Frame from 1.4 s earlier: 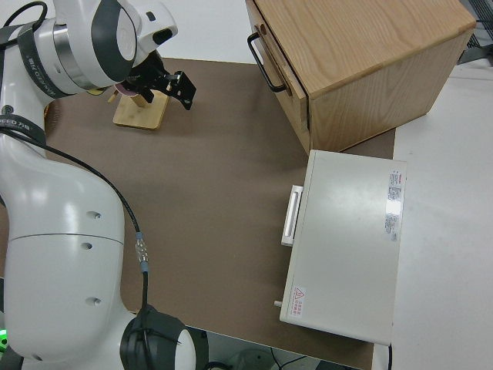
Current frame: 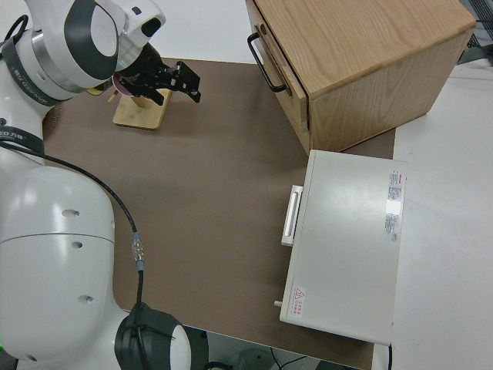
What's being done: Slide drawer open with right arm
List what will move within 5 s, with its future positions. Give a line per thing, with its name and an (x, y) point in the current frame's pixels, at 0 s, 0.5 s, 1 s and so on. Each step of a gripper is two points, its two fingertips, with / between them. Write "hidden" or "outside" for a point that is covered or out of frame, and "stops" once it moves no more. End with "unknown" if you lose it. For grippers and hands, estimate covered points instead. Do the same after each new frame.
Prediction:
wooden drawer with black handle: (333, 47) (333, 47) (333, 47) (333, 47) (333, 47) (331, 47) (328, 49) (324, 50) (310, 55) (283, 67) (261, 77)
small green box: hidden hidden hidden hidden hidden hidden hidden hidden (279, 79) (252, 91) (229, 102)
black two-finger gripper: (198, 100)/(161, 103) (201, 83)/(178, 104) (215, 66)/(204, 94) (232, 50)/(231, 81) (248, 40)/(253, 71) (258, 41)/(262, 69) (256, 47)/(260, 67) (255, 54)/(257, 66) (243, 63)/(244, 70) (214, 75)/(216, 82) (192, 86)/(193, 92)

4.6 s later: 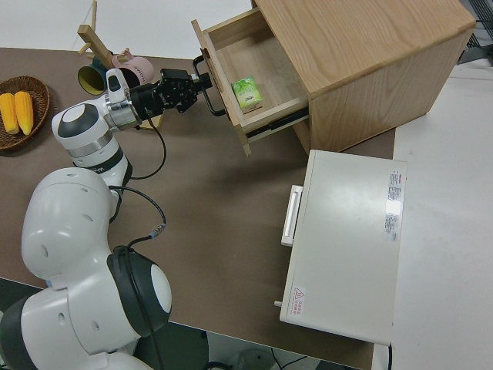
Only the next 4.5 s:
wooden drawer with black handle: (278, 69) (257, 79) (235, 89) stops
small green box: (246, 93) (225, 104) (203, 114) stops
black two-finger gripper: (209, 78)/(210, 84) (188, 88)/(189, 94) (166, 98)/(168, 104) (160, 96)/(166, 109) (154, 94)/(164, 113) (147, 93)/(158, 117) (141, 96)/(144, 119) (141, 96)/(133, 115) (148, 91)/(125, 106) (152, 88)/(120, 101)

